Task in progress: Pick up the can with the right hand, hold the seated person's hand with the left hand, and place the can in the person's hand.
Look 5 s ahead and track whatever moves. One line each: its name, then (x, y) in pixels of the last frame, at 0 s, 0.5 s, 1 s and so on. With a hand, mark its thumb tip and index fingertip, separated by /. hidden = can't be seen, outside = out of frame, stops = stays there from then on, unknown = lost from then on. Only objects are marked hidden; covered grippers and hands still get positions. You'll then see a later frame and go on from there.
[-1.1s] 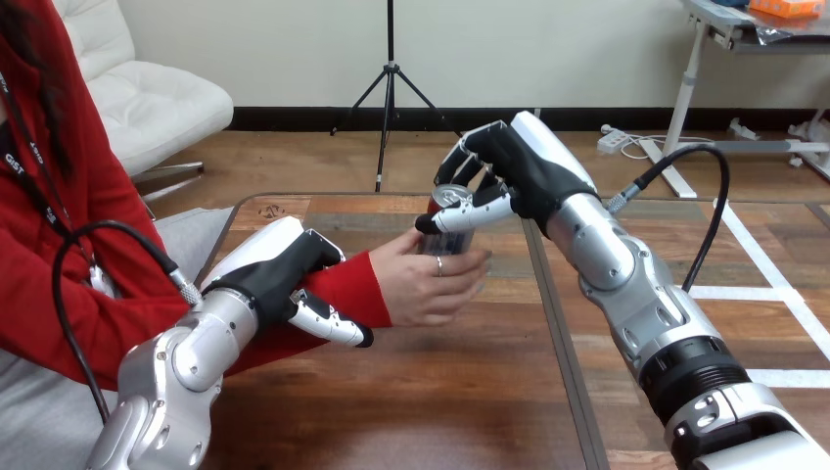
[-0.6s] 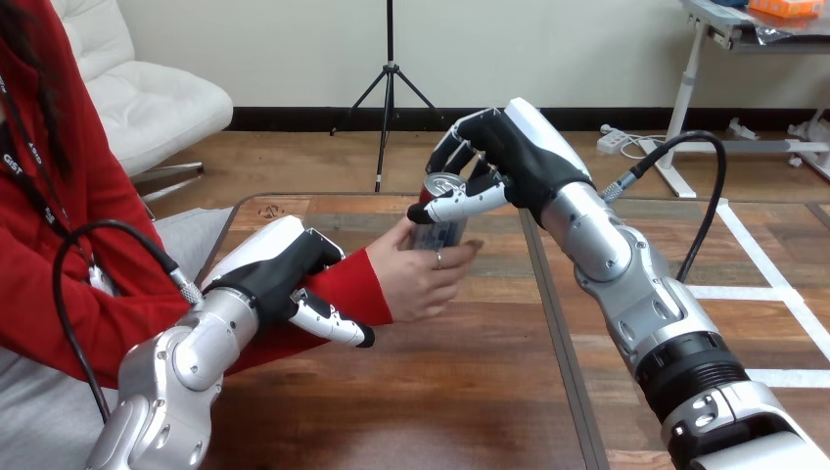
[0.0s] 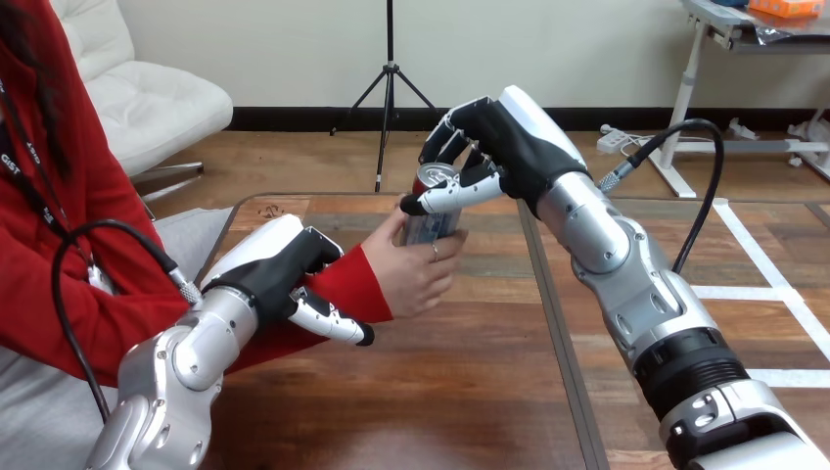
red and silver drink can: (432, 206) (427, 196) (425, 183) (426, 168) (431, 149) (443, 125) (440, 98) (430, 111) (423, 147) (394, 188) (333, 236)
left robot hand: (370, 336)/(341, 258) (370, 325)/(339, 248) (372, 309)/(339, 234) (375, 292)/(342, 216) (383, 274)/(352, 191) (394, 253)/(369, 163) (413, 205)/(376, 111) (429, 175)/(378, 71) (440, 163)/(378, 42) (445, 150)/(378, 26) (439, 136)/(376, 31)
right robot hand: (405, 204)/(423, 161) (400, 194)/(419, 148) (398, 181)/(416, 133) (397, 166)/(415, 116) (397, 143)/(415, 99) (381, 106)/(404, 85) (370, 70)/(383, 57) (373, 50)/(375, 32) (380, 41)/(372, 15) (389, 38)/(373, 4) (402, 44)/(383, 3)
person's hand: (405, 208)/(467, 234) (398, 196)/(462, 221) (394, 180)/(460, 207) (392, 162)/(461, 191) (398, 144)/(467, 174) (413, 131)/(486, 150) (407, 110)/(483, 126) (397, 124)/(472, 141) (389, 163)/(461, 178) (360, 202)/(428, 216) (301, 242)/(363, 255)

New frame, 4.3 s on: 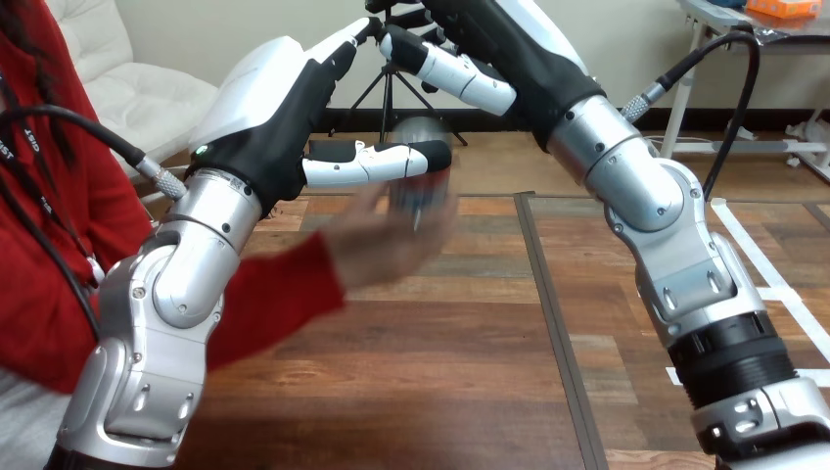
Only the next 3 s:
red and silver drink can: (419, 169) (357, 217) (296, 265) (267, 289) stops
left robot hand: (447, 156)/(379, 25) (441, 142)/(377, 29) (435, 127)/(376, 33) (414, 127)/(383, 50) (360, 133)/(385, 105) (314, 188)/(370, 195) (290, 224)/(354, 226)
right robot hand: (384, 35)/(370, 4) (397, 41)/(379, 3) (410, 48)/(389, 3) (457, 74)/(424, 5) (548, 165)/(489, 77) (618, 250)/(545, 158) (652, 284)/(582, 190)
person's hand: (384, 186)/(454, 200) (324, 226)/(389, 239) (265, 266)/(323, 279) (237, 285)/(294, 298) stops

